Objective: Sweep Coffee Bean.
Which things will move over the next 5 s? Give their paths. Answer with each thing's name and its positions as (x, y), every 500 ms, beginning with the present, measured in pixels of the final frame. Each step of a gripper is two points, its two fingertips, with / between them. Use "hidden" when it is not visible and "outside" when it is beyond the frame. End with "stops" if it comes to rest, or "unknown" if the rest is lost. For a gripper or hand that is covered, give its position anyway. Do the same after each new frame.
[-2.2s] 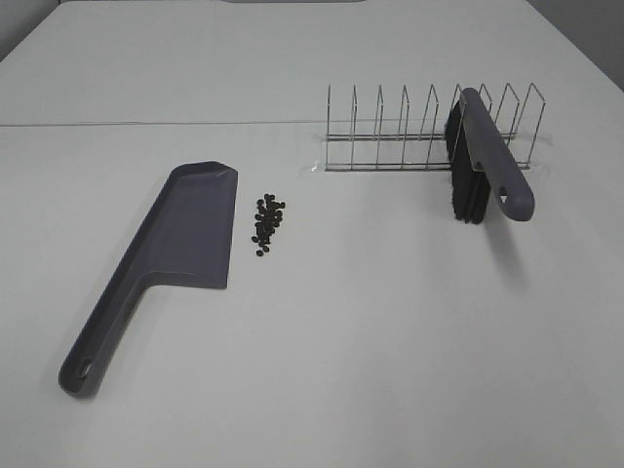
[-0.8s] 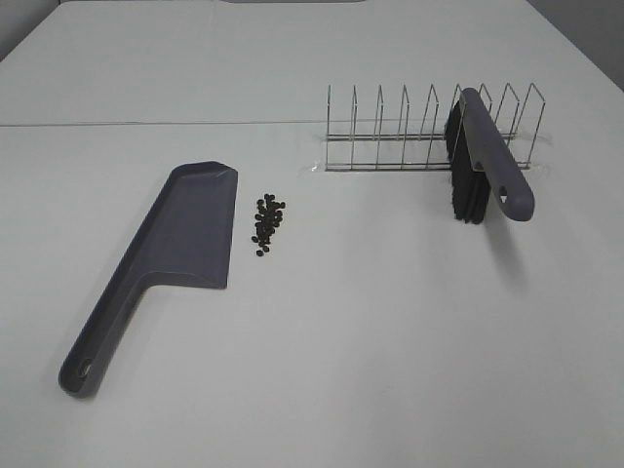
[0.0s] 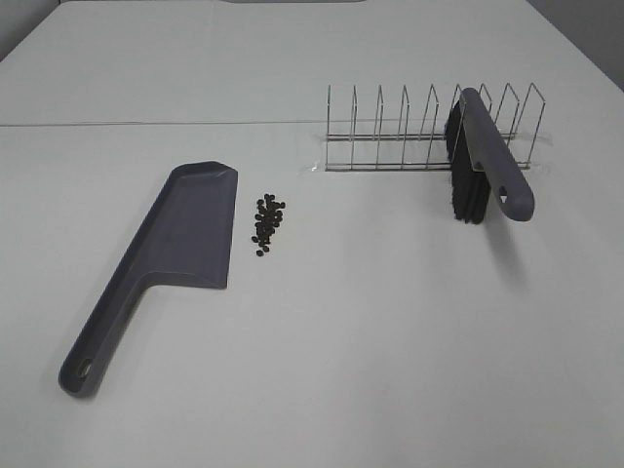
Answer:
left gripper: outside outside outside outside outside (0, 228)/(20, 235) (11, 278)/(64, 284) (37, 308)/(105, 315) (67, 313)/(130, 321) (88, 310)/(142, 318) (97, 308)/(133, 313)

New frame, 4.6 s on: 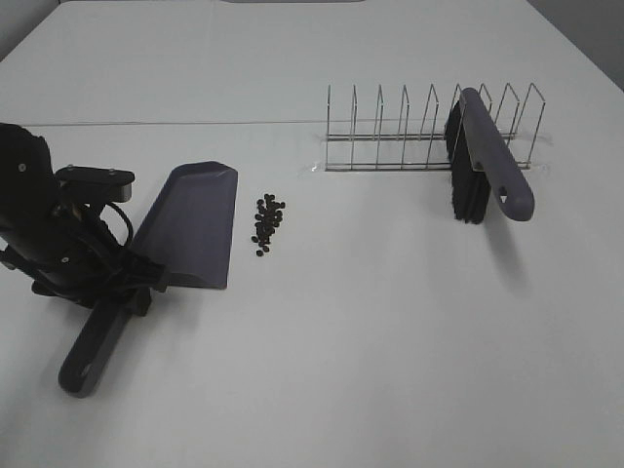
gray dustpan: (164, 254) (160, 250) (143, 215) (140, 221) (139, 222) (139, 222) (139, 222) (139, 222) (139, 222) (139, 223) (140, 233)
gray hand brush with black bristles: (484, 160) (484, 160) (484, 160) (484, 160) (484, 160) (484, 160) (484, 160) (484, 160) (487, 156) (496, 117) (503, 109)
left gripper: (92, 309)/(143, 316) (96, 306)/(131, 311) (76, 271)/(115, 277) (71, 275)/(111, 281) (71, 275)/(111, 282) (71, 275)/(111, 282) (71, 275)/(111, 282) (71, 275)/(111, 282) (71, 275)/(111, 282) (71, 275)/(111, 282) (72, 285)/(112, 291)
right gripper: outside outside outside outside outside (526, 80)/(580, 80) (465, 105)/(516, 108) (463, 135)/(508, 137) (471, 148)/(504, 147) (475, 111)/(514, 107) (470, 103)/(519, 93)

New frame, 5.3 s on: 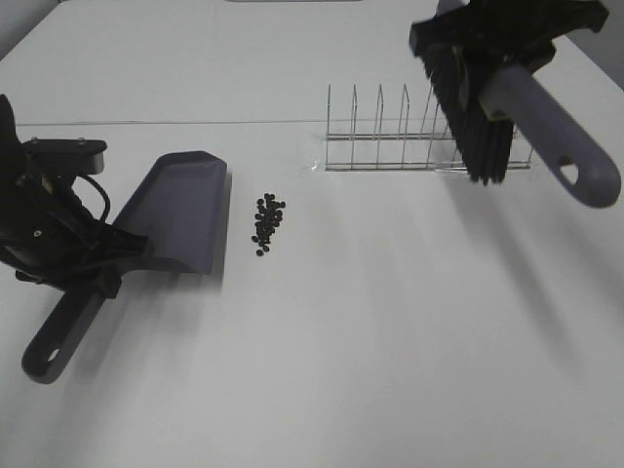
gray dustpan: (140, 242) (139, 263) (152, 268) (167, 271) stops
gray hand brush with black bristles: (507, 108) (453, 201) (417, 221) (387, 222) (342, 212) (302, 164) (261, 117) (357, 80) (414, 161) (346, 182) (279, 204)
pile of coffee beans: (267, 221) (267, 221) (267, 221) (267, 221) (256, 225) (213, 238) (170, 252) stops
left gripper: (73, 292)/(112, 298) (76, 317)/(113, 322) (89, 323)/(126, 329) (103, 326)/(140, 332) stops
right gripper: (466, 102)/(522, 88) (418, 194)/(458, 182) (386, 214)/(423, 203) (357, 218)/(392, 206) (312, 213)/(344, 199) (272, 165)/(308, 151) (232, 117)/(272, 103) (326, 71)/(367, 57) (377, 156)/(422, 139) (312, 176)/(356, 161) (248, 196)/(289, 183)

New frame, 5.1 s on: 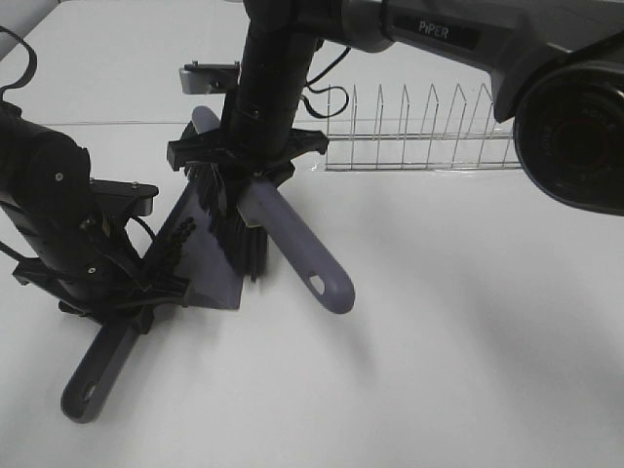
gray hand brush with black bristles: (260, 210) (310, 109) (405, 73) (574, 171) (558, 183) (537, 185) (532, 179) (524, 180) (508, 167) (507, 167) (517, 182)
right gripper: (230, 202)/(271, 189) (281, 107)/(323, 92) (360, 57)/(411, 35) (545, 173)/(597, 150) (528, 180)/(574, 162) (505, 179)/(546, 164) (503, 174)/(542, 160) (498, 173)/(536, 161) (483, 158)/(522, 149) (481, 159)/(521, 149) (491, 176)/(531, 164)

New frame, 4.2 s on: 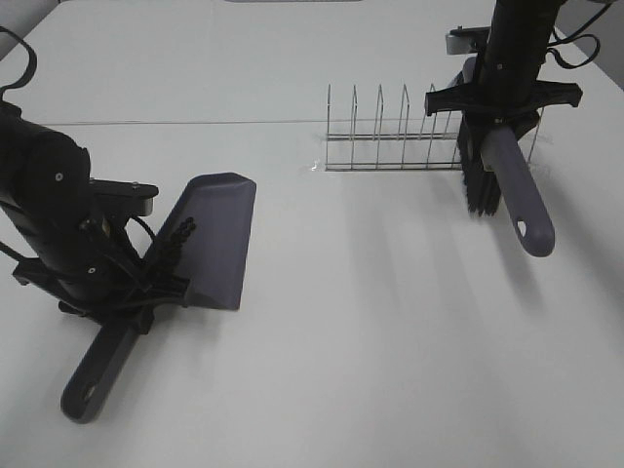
gray hand brush with black bristles: (500, 158) (511, 173) (522, 189) (529, 199) (520, 188) (512, 175) (509, 154) (507, 160) (502, 155) (495, 154) (491, 156)
right gripper: (476, 149)/(516, 140) (485, 166)/(525, 155) (495, 183)/(535, 170) (501, 194)/(540, 180) (493, 184)/(532, 170) (485, 173)/(524, 160) (484, 152)/(523, 139) (483, 158)/(521, 145) (479, 152)/(516, 141) (470, 147)/(518, 142) (469, 129)/(535, 127)

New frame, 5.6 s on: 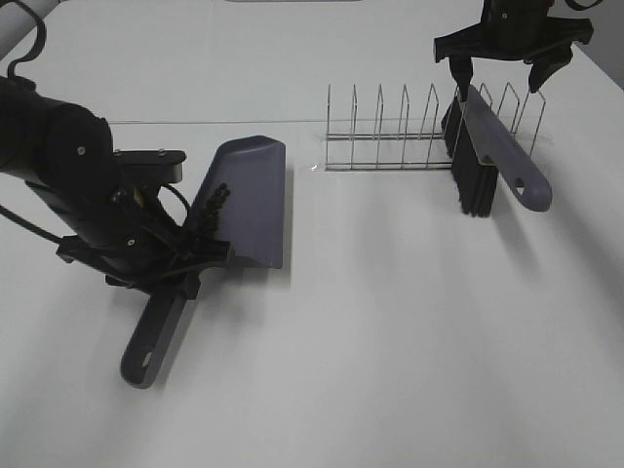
gray dustpan: (218, 236) (232, 250) stops
pile of coffee beans: (208, 220) (223, 238) (225, 243) stops
left gripper: (155, 294)/(192, 299) (170, 302)/(208, 308) (150, 311)/(214, 317) outside outside outside outside outside outside outside outside
right gripper: (464, 96)/(533, 93) (464, 95)/(533, 92) (455, 92)/(525, 86) (512, 133)/(560, 128) (569, 175)/(596, 171) (614, 208)/(622, 205) outside outside outside outside outside

